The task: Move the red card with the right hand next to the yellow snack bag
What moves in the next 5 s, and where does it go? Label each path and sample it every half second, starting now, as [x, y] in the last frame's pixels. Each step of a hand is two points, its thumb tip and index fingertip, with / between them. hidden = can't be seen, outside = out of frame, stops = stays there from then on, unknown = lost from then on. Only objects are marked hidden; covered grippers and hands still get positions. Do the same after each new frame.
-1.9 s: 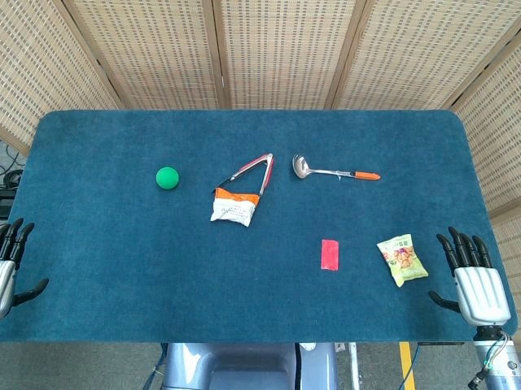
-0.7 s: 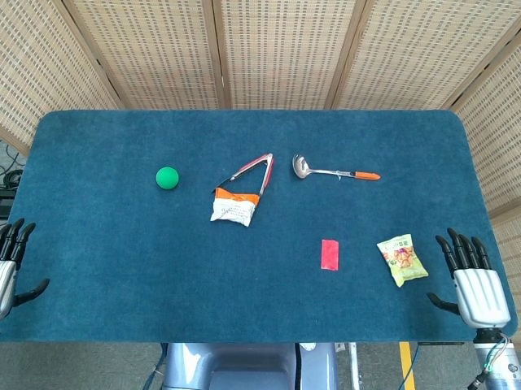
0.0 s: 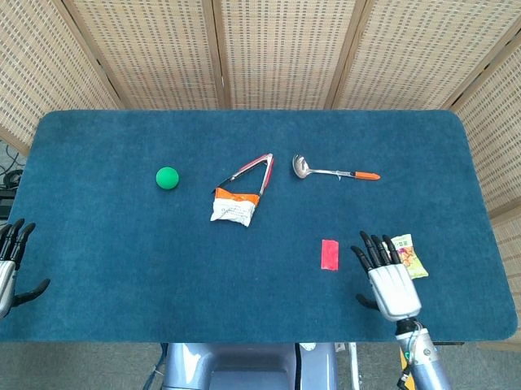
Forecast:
left robot hand: [49, 280]/[35, 224] [51, 281]/[38, 225] [53, 281]/[41, 226] [54, 281]/[42, 225] [55, 281]/[44, 225] [57, 282]/[46, 226] [58, 281]/[48, 226] [60, 280]/[50, 225] [62, 281]/[53, 226] [63, 282]/[55, 227] [66, 283]/[57, 228]
right robot hand: [357, 296]/[353, 247] [346, 288]/[341, 243] [339, 279]/[335, 239] [332, 276]/[329, 237] [331, 274]/[330, 235] [331, 271]/[331, 233] [329, 262]/[329, 225] [331, 255]/[331, 217] [335, 262]/[336, 236] [338, 267]/[340, 248] [337, 269]/[339, 251]

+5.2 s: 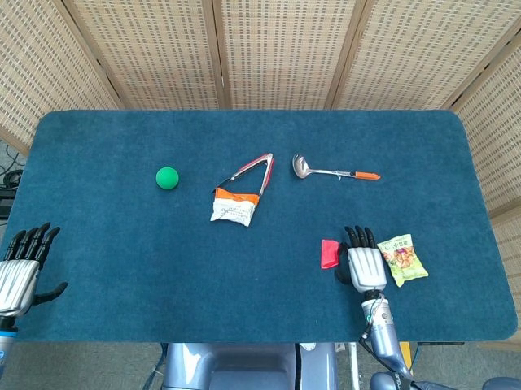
left robot hand: [67, 284]/[59, 228] [67, 284]/[59, 228] [68, 284]/[61, 229] [70, 284]/[63, 229] [72, 284]/[66, 229] [74, 284]/[69, 229] stops
right robot hand: [336, 271]/[339, 253] [333, 268]/[335, 252] [329, 269]/[331, 253] [328, 269]/[331, 257] [329, 268]/[333, 258] [330, 266]/[335, 258] [329, 265]/[335, 259] [329, 264]/[333, 259] [328, 262]/[332, 259] [328, 261]/[332, 258] [327, 258]/[331, 255]

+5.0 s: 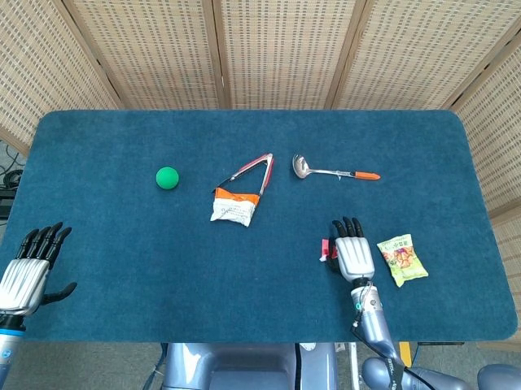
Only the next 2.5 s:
red card: [329, 250] [326, 246] [329, 234] [350, 234] [365, 272] [365, 272]
right robot hand: [327, 258]/[331, 255] [322, 248]/[324, 245] [326, 232]/[328, 228] [354, 236]/[357, 222] [405, 275]/[412, 234] [427, 300]/[435, 249]

